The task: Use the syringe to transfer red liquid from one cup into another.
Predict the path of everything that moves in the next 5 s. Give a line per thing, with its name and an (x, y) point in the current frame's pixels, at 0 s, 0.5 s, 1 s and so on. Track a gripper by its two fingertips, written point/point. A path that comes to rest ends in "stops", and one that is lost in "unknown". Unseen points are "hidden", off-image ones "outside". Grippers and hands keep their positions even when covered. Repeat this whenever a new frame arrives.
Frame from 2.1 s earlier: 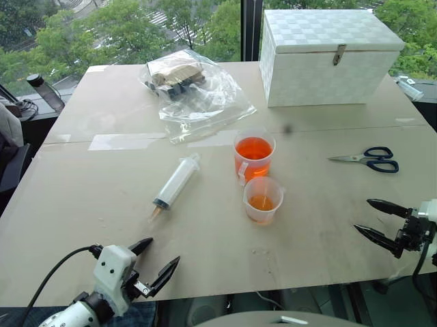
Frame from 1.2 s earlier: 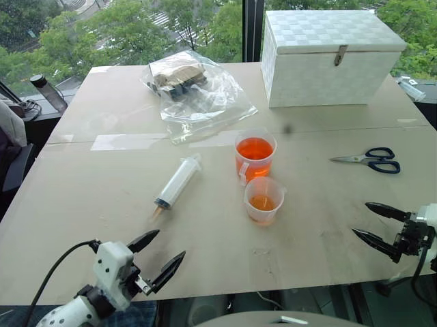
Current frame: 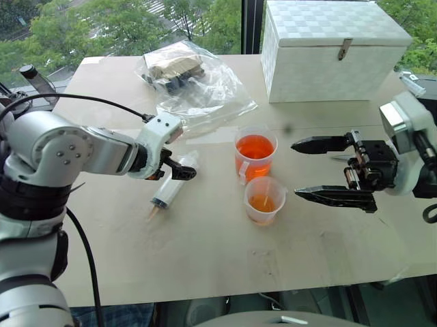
clear plastic syringe: (177, 183) (177, 183) (177, 181) (176, 179) (187, 107) (242, 65) (257, 106) (258, 113) (258, 114) (258, 115) (256, 112)
left gripper: (175, 162)/(196, 174) (177, 164)/(196, 179) (179, 165)/(196, 177) (179, 164)/(193, 172) (188, 96)/(202, 104) (244, 47)/(258, 58) (259, 89)/(272, 104) (261, 95)/(275, 111) (261, 98)/(275, 113) (261, 99)/(274, 114) (258, 97)/(271, 111)
right gripper: (291, 146)/(294, 191) (290, 140)/(287, 182) (289, 137)/(283, 180) (287, 136)/(280, 179) (301, 111)/(290, 151) (320, 43)/(300, 69) (313, 35)/(287, 53) (287, 63)/(264, 85) (286, 67)/(265, 87) (272, 70)/(263, 82) (264, 67)/(261, 74)

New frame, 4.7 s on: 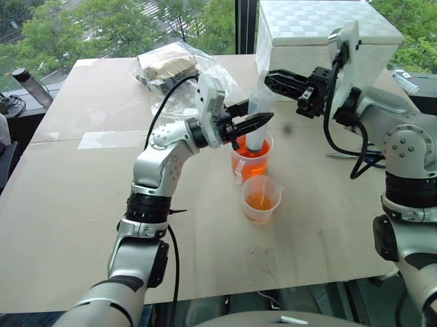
clear plastic syringe: (259, 116) (255, 110) (256, 107) (256, 100) (257, 80) (263, 78) (266, 101) (274, 135) (280, 145) (284, 148) (285, 150)
left gripper: (261, 99)/(274, 114) (256, 96)/(269, 109) (257, 97)/(270, 111) (257, 92)/(270, 106) (258, 71)/(272, 86) (264, 70)/(279, 87) (266, 96)/(282, 114) (273, 130)/(286, 150) (280, 140)/(293, 160) (284, 141)/(297, 161) (286, 143)/(299, 163)
right gripper: (268, 73)/(264, 80) (262, 63)/(259, 69) (273, 53)/(262, 65) (291, 46)/(274, 61) (316, 66)/(301, 78) (321, 86)/(307, 99) (333, 78)/(321, 91) (324, 84)/(316, 104) (312, 91)/(308, 113) (306, 99)/(301, 111) (305, 106)/(299, 112)

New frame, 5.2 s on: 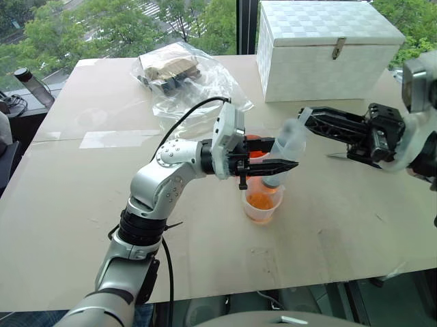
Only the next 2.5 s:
clear plastic syringe: (285, 151) (282, 148) (279, 141) (216, 112) (163, 170) (172, 177)
left gripper: (286, 144)/(299, 164) (284, 137)/(297, 156) (281, 128)/(295, 146) (218, 97)/(234, 110) (166, 149)/(180, 158) (165, 132)/(189, 146)
right gripper: (305, 109)/(299, 115) (305, 118)/(302, 127) (305, 124)/(306, 137) (333, 128)/(333, 138) (330, 159)/(326, 168) (341, 181)/(328, 197)

